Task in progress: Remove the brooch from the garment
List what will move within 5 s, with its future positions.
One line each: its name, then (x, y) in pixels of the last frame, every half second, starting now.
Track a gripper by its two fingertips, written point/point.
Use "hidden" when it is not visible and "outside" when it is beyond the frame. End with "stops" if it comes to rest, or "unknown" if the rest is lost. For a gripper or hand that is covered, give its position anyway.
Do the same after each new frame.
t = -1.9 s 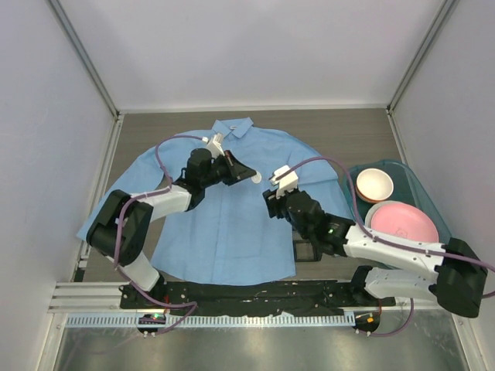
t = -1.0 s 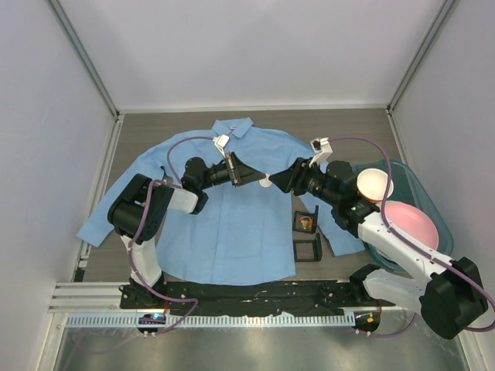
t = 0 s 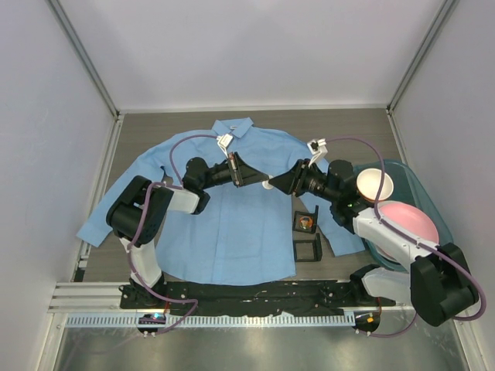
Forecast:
round brooch: (268, 183) (270, 184) (271, 183) (272, 181) (273, 179) (275, 177) (277, 175) (283, 180) (278, 181) hidden (267, 186)
left gripper: (268, 179)/(268, 175) (270, 179)/(270, 176) (271, 179)/(271, 176) (273, 177)/(273, 174) (274, 175)/(274, 172) (276, 172)/(275, 169) (278, 171)/(278, 168) (284, 178)/(284, 175) (280, 177)/(280, 174) (272, 181)/(272, 177) (267, 183)/(268, 179)
right gripper: (268, 181)/(276, 187) (270, 181)/(275, 186) (270, 182)/(274, 186) (272, 181)/(275, 185) (273, 179)/(276, 183) (274, 176)/(277, 181) (273, 175)/(279, 185) (276, 183)/(289, 201) (294, 184)/(301, 202) (274, 196)/(283, 217) (252, 203)/(258, 221)

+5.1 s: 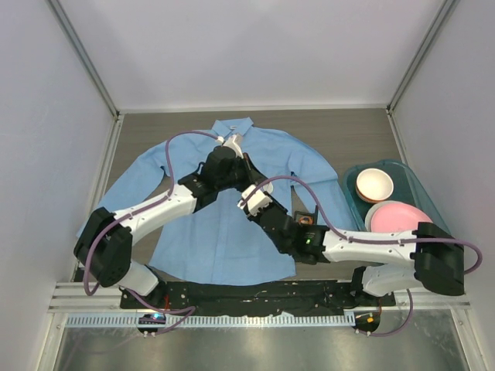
round brooch: (267, 186) (266, 186) (257, 189) hidden hidden hidden hidden hidden hidden hidden hidden
left gripper: (267, 183)/(268, 179) (266, 183)/(267, 179) (260, 195)/(262, 191) (284, 241)/(284, 237) (303, 253)/(303, 249) (305, 252)/(305, 247) (307, 252)/(307, 246) (308, 250)/(308, 244) (308, 250)/(308, 244) (308, 251)/(308, 243) (305, 256)/(303, 241)
right gripper: (246, 202)/(251, 219) (247, 201)/(251, 216) (293, 189)/(296, 214) (320, 185)/(324, 211) (340, 185)/(344, 213) stops

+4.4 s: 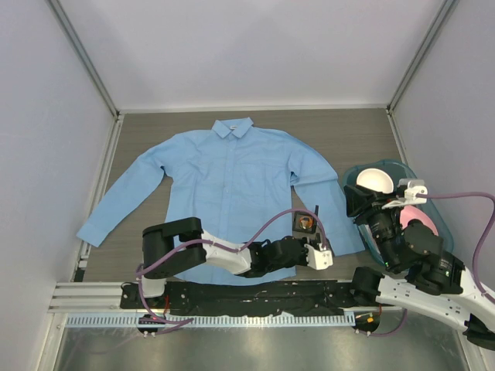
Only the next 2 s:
left gripper: (309, 250)/(309, 243) (305, 256)/(304, 242) (302, 261)/(299, 240) (292, 255)/(290, 229) (249, 198)/(264, 177)
right gripper: (344, 186)/(349, 216) (343, 187)/(347, 215) (343, 187)/(346, 215) (337, 185)/(339, 213) (309, 171)/(304, 201)

